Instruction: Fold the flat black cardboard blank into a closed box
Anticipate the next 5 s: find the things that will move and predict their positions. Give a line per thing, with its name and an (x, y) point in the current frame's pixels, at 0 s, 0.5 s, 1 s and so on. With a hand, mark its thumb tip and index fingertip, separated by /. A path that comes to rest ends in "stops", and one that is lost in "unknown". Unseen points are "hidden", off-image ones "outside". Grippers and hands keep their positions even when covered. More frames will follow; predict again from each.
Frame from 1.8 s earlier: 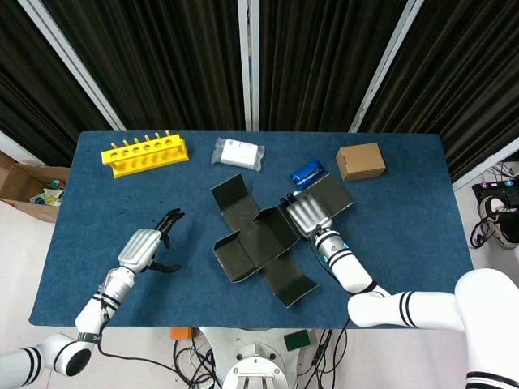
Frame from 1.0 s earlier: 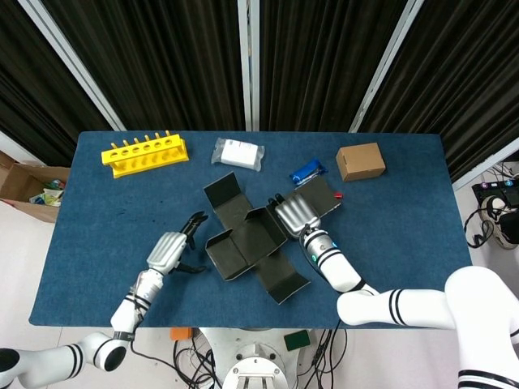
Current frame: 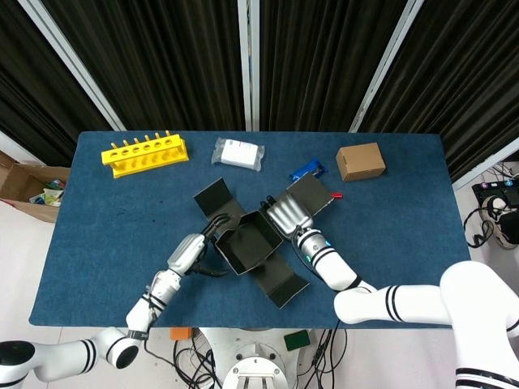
black cardboard box: (259, 235) (256, 238) (256, 241) (253, 241) (244, 239) (240, 237) (244, 241) (243, 239) (241, 237) (233, 231) (214, 219)
left robot hand: (229, 271)/(231, 217) (232, 267)/(231, 215) (236, 270)/(237, 219) (239, 273)/(241, 223) (235, 272)/(234, 224) (231, 271)/(230, 225) (232, 271)/(230, 226) (234, 270)/(231, 228) (234, 267)/(229, 230) (225, 260)/(220, 225) (207, 247)/(198, 214)
right robot hand: (272, 232)/(262, 203) (268, 235)/(258, 208) (262, 240)/(250, 214) (253, 243)/(240, 217) (241, 244)/(225, 219) (236, 243)/(218, 219) (238, 244)/(215, 215) (241, 243)/(215, 212) (245, 243)/(217, 208) (255, 242)/(225, 203) (287, 234)/(266, 184)

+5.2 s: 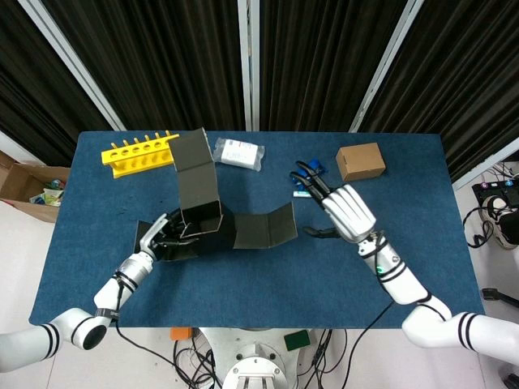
black cardboard box: (205, 212) (195, 193) (197, 201) (200, 209) (202, 216) (207, 222) (212, 229) (217, 235) stops
left robot hand: (199, 239)/(187, 209) (178, 220)/(169, 197) (184, 227)/(178, 201) (190, 237)/(185, 208) (197, 246)/(192, 213) (203, 256)/(198, 219) (203, 266)/(204, 227) (204, 273)/(209, 234) (204, 275)/(210, 234) (208, 276)/(210, 233) (208, 278)/(211, 234)
right robot hand: (303, 229)/(290, 173) (299, 232)/(293, 176) (266, 226)/(247, 164) (250, 226)/(232, 171) (241, 231)/(219, 185) (239, 240)/(213, 205) (237, 253)/(205, 222) (238, 261)/(219, 244) (238, 266)/(222, 254) (240, 268)/(222, 257) (236, 271)/(217, 259)

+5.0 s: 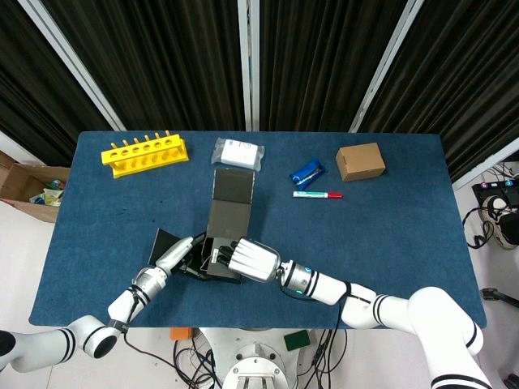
black cardboard box: (219, 235) (220, 235) (220, 235) (220, 233) (220, 233) (222, 231) (221, 229) (215, 221) (200, 205) (197, 195) (203, 195)
left robot hand: (208, 278)/(211, 234) (210, 279)/(211, 234) (211, 280)/(212, 235) (212, 279)/(211, 234) (212, 277)/(211, 232) (212, 275)/(210, 231) (212, 273)/(208, 229) (207, 266)/(202, 223) (201, 251)/(188, 209) (204, 243)/(185, 202) (208, 244)/(191, 202)
right robot hand: (236, 271)/(217, 259) (234, 273)/(214, 261) (235, 274)/(214, 263) (236, 273)/(218, 262) (241, 272)/(227, 260) (241, 272)/(229, 260) (244, 269)/(228, 254) (253, 263)/(225, 240) (264, 253)/(250, 208) (248, 246)/(249, 191) (230, 244)/(230, 190)

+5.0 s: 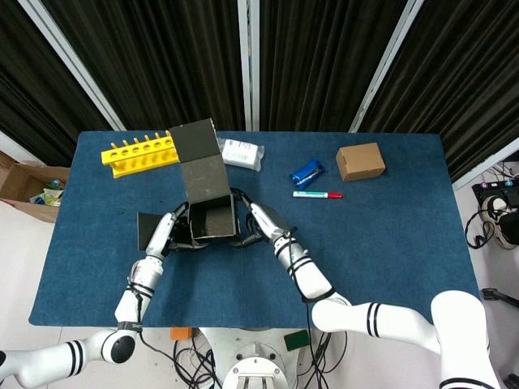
black cardboard box: (203, 195) (204, 195) (227, 180) (238, 154) (232, 182) (231, 192) (227, 197) (225, 202) (225, 211) (229, 216) (231, 219)
left robot hand: (208, 244)/(191, 202) (207, 244)/(191, 202) (190, 237)/(175, 190) (187, 255)/(182, 224) (190, 245)/(181, 213) (201, 236)/(201, 208) (207, 243)/(212, 213) (208, 252)/(213, 222) (210, 260)/(217, 233) (212, 266)/(221, 241) (214, 266)/(224, 246)
right robot hand: (230, 244)/(230, 190) (228, 241)/(230, 194) (242, 227)/(254, 182) (247, 204)/(271, 163) (246, 229)/(263, 185) (242, 243)/(254, 198) (241, 248)/(249, 204) (242, 249)/(246, 206) (246, 253)/(244, 211) (249, 259)/(247, 217) (254, 262)/(250, 218)

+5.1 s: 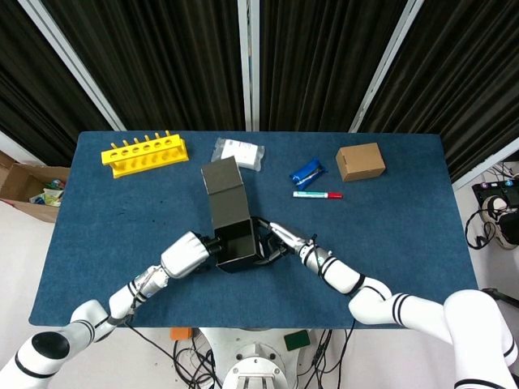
black cardboard box: (232, 220) (228, 220) (226, 218) (223, 212) (223, 209) (230, 212) (230, 212) (230, 211) (227, 206) (221, 197) (242, 211)
left robot hand: (214, 266)/(224, 246) (214, 266)/(223, 248) (211, 265)/(220, 247) (198, 258)/(210, 236) (187, 254)/(197, 224) (188, 258)/(190, 215) (199, 262)/(194, 211) (213, 259)/(208, 212) (217, 257)/(210, 213) (216, 253)/(203, 209) (228, 271)/(222, 222)
right robot hand: (255, 263)/(251, 218) (253, 265)/(247, 219) (252, 262)/(245, 217) (247, 254)/(240, 209) (247, 258)/(242, 209) (265, 266)/(260, 212) (291, 255)/(285, 197) (304, 247)/(302, 187) (307, 243)/(307, 186) (306, 232)/(314, 180) (261, 208)/(264, 158)

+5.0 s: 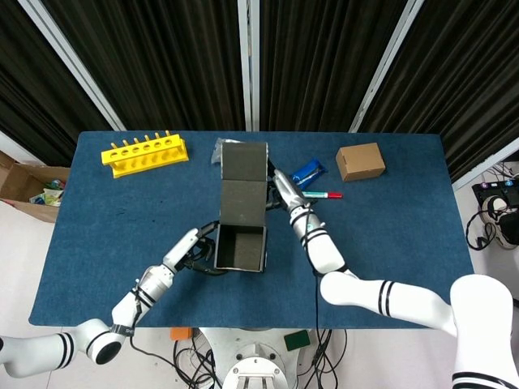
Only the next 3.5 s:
black cardboard box: (242, 211) (230, 246) (221, 249) (212, 251) (212, 252) (212, 248) (211, 239) (212, 238)
left robot hand: (228, 271)/(222, 222) (217, 261)/(214, 215) (206, 263)/(207, 212) (197, 269)/(194, 214) (185, 260)/(174, 210) (165, 246)/(148, 198) (164, 243)/(146, 194) (161, 246)/(144, 194)
right robot hand: (261, 208)/(264, 158) (221, 239)/(217, 186) (223, 245)/(221, 194) (220, 249)/(216, 198) (217, 257)/(208, 208) (218, 258)/(202, 221) (217, 256)/(203, 230) (221, 254)/(206, 224)

